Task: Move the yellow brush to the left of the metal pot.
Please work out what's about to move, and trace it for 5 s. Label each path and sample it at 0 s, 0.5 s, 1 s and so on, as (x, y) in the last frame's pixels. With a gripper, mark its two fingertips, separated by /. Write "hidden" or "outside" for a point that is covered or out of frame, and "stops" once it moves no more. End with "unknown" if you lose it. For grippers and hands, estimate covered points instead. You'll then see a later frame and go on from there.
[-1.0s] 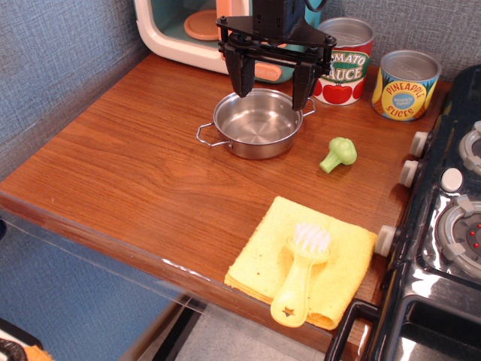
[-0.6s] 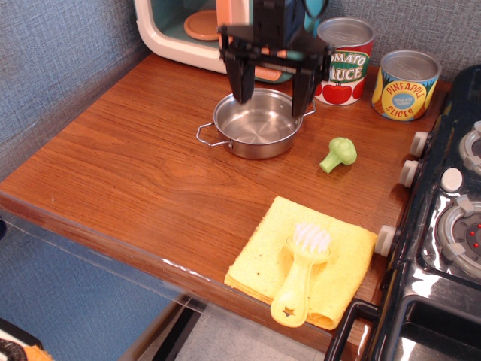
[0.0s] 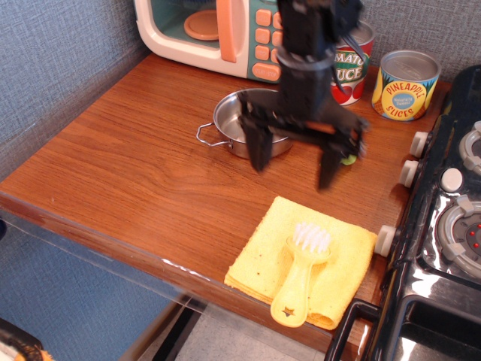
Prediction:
yellow brush: (301, 272) (301, 272) (301, 272) (300, 267) (303, 242) (252, 138) (177, 99) (143, 96) (140, 102) (138, 108) (138, 108)
black robot gripper: (259, 171)/(324, 189) (253, 246)/(319, 270) (261, 275)/(327, 296) (278, 278)/(312, 290) (284, 253)/(317, 263) (234, 149)/(266, 155) (159, 107)/(183, 112) (129, 102)/(148, 110) (126, 109)/(148, 117) (123, 91)/(164, 102) (168, 69)/(216, 83)

